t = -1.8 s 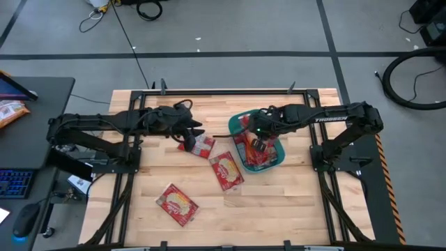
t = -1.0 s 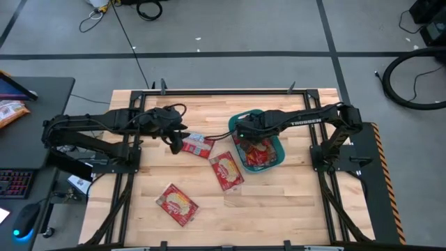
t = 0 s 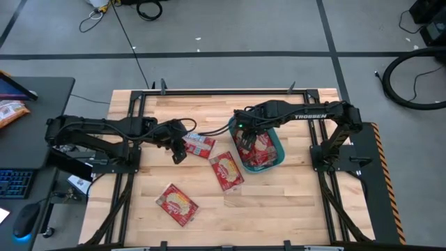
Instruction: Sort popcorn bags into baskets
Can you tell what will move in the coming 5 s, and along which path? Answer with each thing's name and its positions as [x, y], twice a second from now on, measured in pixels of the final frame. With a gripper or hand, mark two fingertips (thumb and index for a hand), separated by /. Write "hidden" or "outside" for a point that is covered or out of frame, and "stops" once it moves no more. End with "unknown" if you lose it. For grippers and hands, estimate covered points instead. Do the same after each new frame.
red popcorn bag: [197, 144] [197, 144] [197, 144] [197, 144] [197, 144] [197, 144] [197, 145] [197, 148] [199, 154] [208, 157] [217, 155]
robot's left gripper: [186, 142]/[189, 148] [192, 140]/[195, 146] [193, 140]/[195, 146] [195, 144]/[195, 151] [194, 144]/[193, 151] [193, 149]/[191, 156] [192, 149]/[190, 153] [187, 153]/[187, 153] [189, 160]/[189, 160] [204, 162]/[204, 162] [215, 155]/[214, 155]
robot's right gripper: [246, 136]/[250, 129] [241, 141]/[243, 134] [246, 140]/[248, 132] [254, 124]/[257, 116] [255, 123]/[259, 115] [255, 124]/[259, 116] [255, 124]/[259, 117] [253, 125]/[256, 118] [243, 137]/[244, 129] [232, 153]/[231, 141] [228, 154]/[227, 146]

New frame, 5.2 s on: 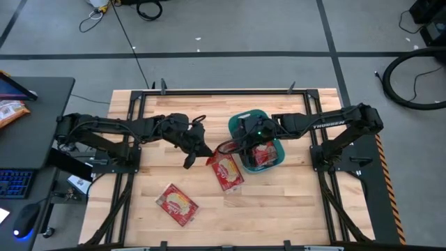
red popcorn bag: [220, 154] [237, 147] [246, 137] [255, 141] [259, 144] stops
robot's left gripper: [215, 155]/[215, 155] [214, 145]/[214, 151] [207, 145]/[209, 151] [207, 144]/[209, 150] [208, 148]/[210, 154] [207, 157]/[207, 165] [185, 191]/[182, 199] [177, 208]/[174, 216] [177, 209]/[174, 218] [168, 210]/[166, 218] [170, 206]/[168, 212]
robot's right gripper: [228, 152]/[227, 148] [234, 152]/[234, 151] [253, 139]/[253, 138] [265, 140]/[265, 140] [264, 140]/[264, 137] [264, 136]/[265, 126] [262, 133]/[265, 124] [258, 132]/[261, 122] [258, 135]/[260, 125] [258, 139]/[260, 128] [258, 139]/[260, 128]

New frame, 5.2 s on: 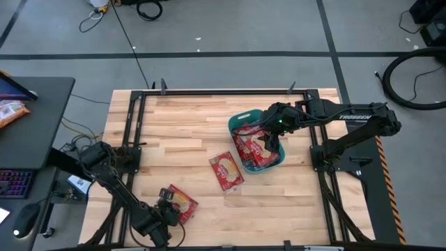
red popcorn bag: [178, 204] [183, 202] [195, 188] [213, 173] [225, 167] [232, 165] [239, 155] [247, 140] [254, 140] [258, 140] [259, 139]
robot's left gripper: [170, 208]/[169, 211] [173, 211]/[173, 211] [186, 197]/[186, 197] [210, 183]/[210, 183] [222, 175]/[222, 175] [225, 171]/[225, 172] [213, 152]/[216, 159] [206, 138]/[210, 144] [206, 140]/[210, 146] [214, 152]/[215, 160] [217, 165]/[213, 172]
robot's right gripper: [258, 139]/[260, 128] [252, 137]/[254, 127] [241, 151]/[241, 140] [240, 163]/[237, 151] [241, 169]/[236, 157] [240, 165]/[238, 160] [247, 151]/[246, 149] [256, 130]/[256, 128] [265, 141]/[265, 136] [272, 152]/[271, 144] [271, 151]/[271, 143]

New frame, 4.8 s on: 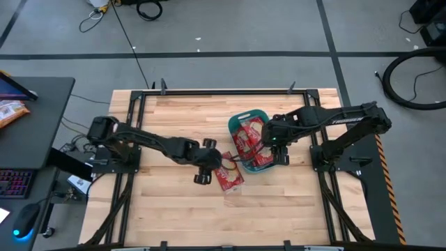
red popcorn bag: [226, 171] [226, 171] [226, 171] [228, 164] [231, 157] [234, 151] [240, 147] [248, 136] [254, 135] [258, 138] [260, 138]
robot's left gripper: [217, 160]/[215, 168] [219, 167]/[214, 172] [218, 166]/[214, 171] [215, 169]/[214, 170] [213, 166]/[212, 167] [220, 153]/[220, 154] [226, 150]/[226, 151] [220, 138]/[221, 145] [209, 127]/[211, 134] [209, 128]/[211, 134] [206, 125]/[207, 131]
robot's right gripper: [271, 151]/[271, 143] [272, 154]/[273, 146] [271, 154]/[272, 146] [269, 154]/[270, 146] [257, 154]/[257, 145] [246, 154]/[244, 145] [246, 148]/[245, 143] [253, 138]/[253, 137] [261, 125]/[261, 124] [266, 141]/[266, 136] [272, 145]/[272, 138]

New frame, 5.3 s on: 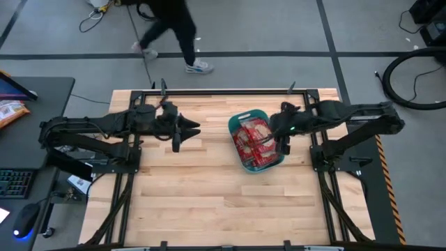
robot's left gripper: [200, 125]/[201, 131] [183, 118]/[183, 121] [164, 115]/[164, 116] [161, 118]/[161, 118] [167, 123]/[167, 123] [168, 123]/[168, 123] [171, 127]/[171, 127] [174, 134]/[174, 134] stops
robot's right gripper: [268, 136]/[270, 128] [275, 115]/[278, 108] [282, 113]/[284, 107] [284, 121]/[286, 116] [284, 126]/[286, 123] [289, 124]/[290, 122] [282, 130]/[282, 128] stops

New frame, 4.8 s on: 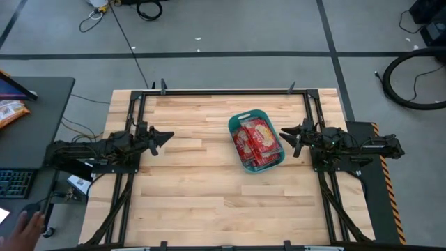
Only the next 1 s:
human hand: [2, 238]/[24, 212] [2, 233]/[15, 208] [1, 230]/[11, 208]

